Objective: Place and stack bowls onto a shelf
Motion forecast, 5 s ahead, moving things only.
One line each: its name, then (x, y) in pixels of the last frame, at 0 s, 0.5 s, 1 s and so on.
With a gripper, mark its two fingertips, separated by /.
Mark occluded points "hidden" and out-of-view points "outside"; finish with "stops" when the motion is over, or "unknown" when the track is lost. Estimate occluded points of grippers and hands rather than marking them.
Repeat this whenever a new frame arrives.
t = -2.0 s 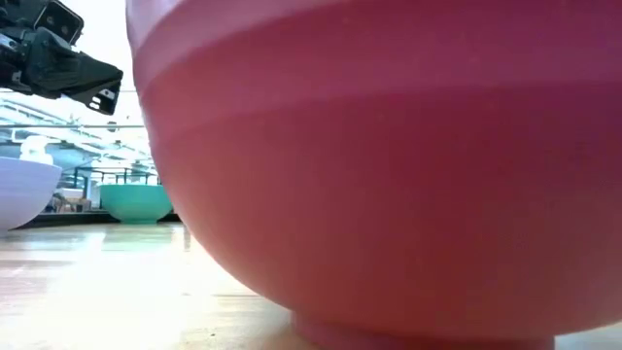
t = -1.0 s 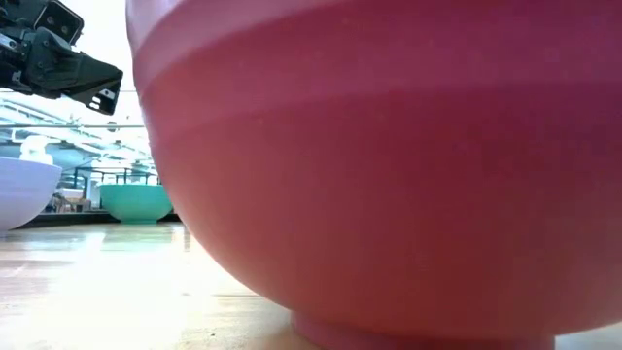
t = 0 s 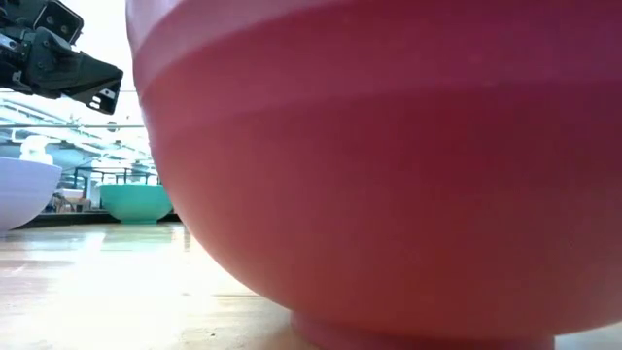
robot's left gripper: (121, 78)/(115, 75) (140, 73)/(136, 70) (149, 65)/(147, 61) (162, 17)/(161, 13) outside outside (158, 34)/(157, 27) (169, 62)/(168, 53) (167, 64)/(166, 59) (202, 87)/(198, 71) (235, 114)/(227, 108)
robot's right gripper: (443, 104)/(443, 104) (443, 91)/(443, 91) (443, 65)/(443, 65) (440, 60)/(440, 60) (442, 48)/(442, 48) (442, 48)/(442, 48) (442, 48)/(442, 48) (442, 50)/(442, 50) (442, 50)/(442, 50) (441, 57)/(441, 57) (453, 44)/(453, 44)

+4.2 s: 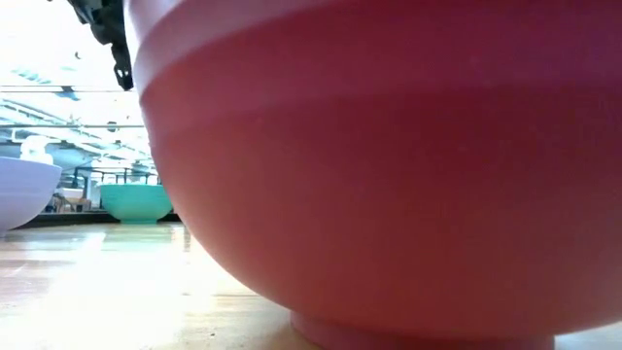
robot's left gripper: (174, 84)/(172, 72) (220, 86)/(212, 74) (242, 118)/(235, 113) (250, 113)/(243, 112) (267, 132)/(259, 134) (279, 148)/(268, 155) (280, 184)/(267, 192) (271, 195)/(269, 196) (289, 152)/(288, 152) (293, 73)/(293, 73) (265, 68)/(265, 68)
robot's right gripper: (442, 50)/(442, 50) (442, 56)/(442, 56) (456, 36)/(456, 36) stops

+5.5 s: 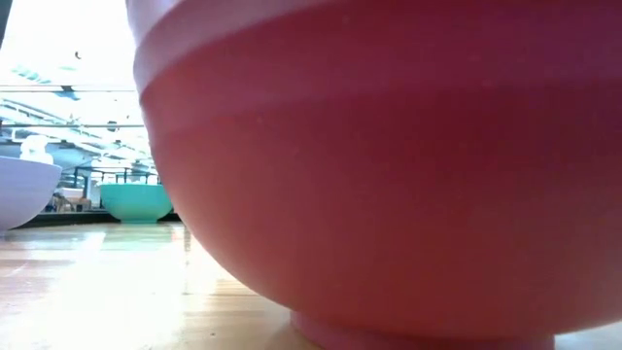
robot's left gripper: (248, 106)/(248, 106) (253, 118)/(253, 118) (253, 118)/(253, 118) (252, 118)/(253, 118) (250, 111)/(250, 112) (253, 76)/(254, 76) (239, 21)/(237, 16) outside outside (210, 10)/(208, 2) (181, 26)/(177, 19)
robot's right gripper: (457, 35)/(457, 35) (457, 35)/(457, 35) (457, 35)/(457, 35) (457, 35)/(457, 35) (457, 35)/(457, 35) (456, 34)/(456, 34) (456, 34)/(456, 34) (461, 54)/(462, 55) (459, 47)/(459, 47) (461, 49)/(462, 53) (505, 87)/(504, 95)

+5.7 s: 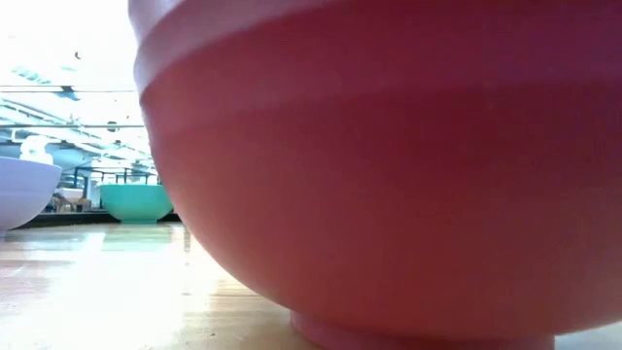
robot's right gripper: (527, 135)/(528, 142) (522, 164)/(525, 168) (533, 176)/(537, 179) (564, 210)/(566, 211) (562, 223)/(562, 223) (545, 150)/(545, 150) (495, 91)/(495, 91) (424, 78)/(424, 78) (372, 96)/(372, 96) (374, 113)/(374, 113) (382, 133)/(382, 133)

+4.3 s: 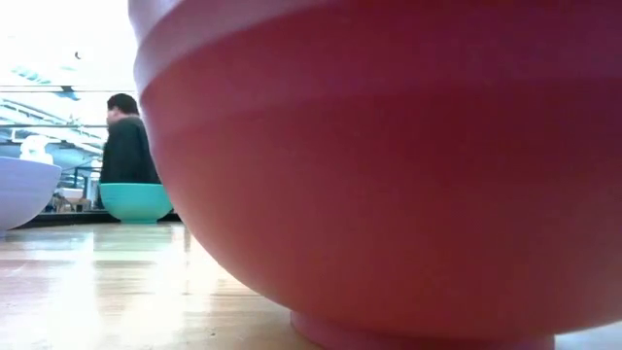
robot's left gripper: (172, 31)/(168, 23) (172, 31)/(168, 23) (172, 31)/(167, 23) (172, 31)/(167, 23) (170, 30)/(165, 23) (180, 20)/(172, 10) (217, 36)/(215, 21) (265, 85)/(275, 67) (244, 98)/(257, 74) (250, 124)/(267, 101) (254, 127)/(270, 106)
robot's right gripper: (369, 107)/(369, 107) (379, 127)/(379, 127) (378, 132)/(376, 132) (382, 124)/(376, 122) (390, 67)/(386, 66) outside outside outside stops

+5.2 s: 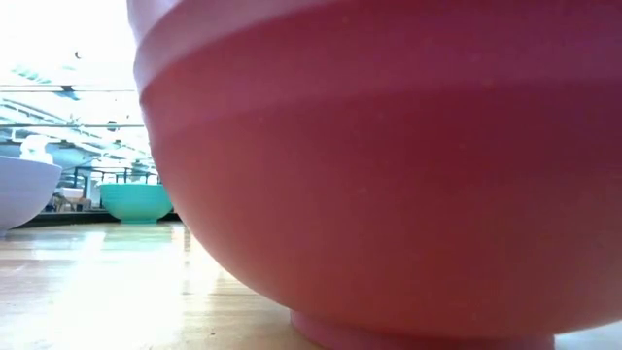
pink bowl: (398, 152) (394, 152) (381, 147) (370, 94) (331, 16) (256, 12) (242, 39) (244, 58) (246, 76) (247, 94) (251, 108)
robot's left gripper: (253, 127)/(268, 106) (248, 170)/(261, 155) (261, 186)/(277, 173) (307, 134)/(309, 133) (273, 3)/(274, 2) (230, 7)/(231, 6) (223, 46)/(223, 46) (234, 70)/(234, 70) (232, 95)/(232, 95) (226, 100)/(227, 100) (236, 109)/(238, 108)

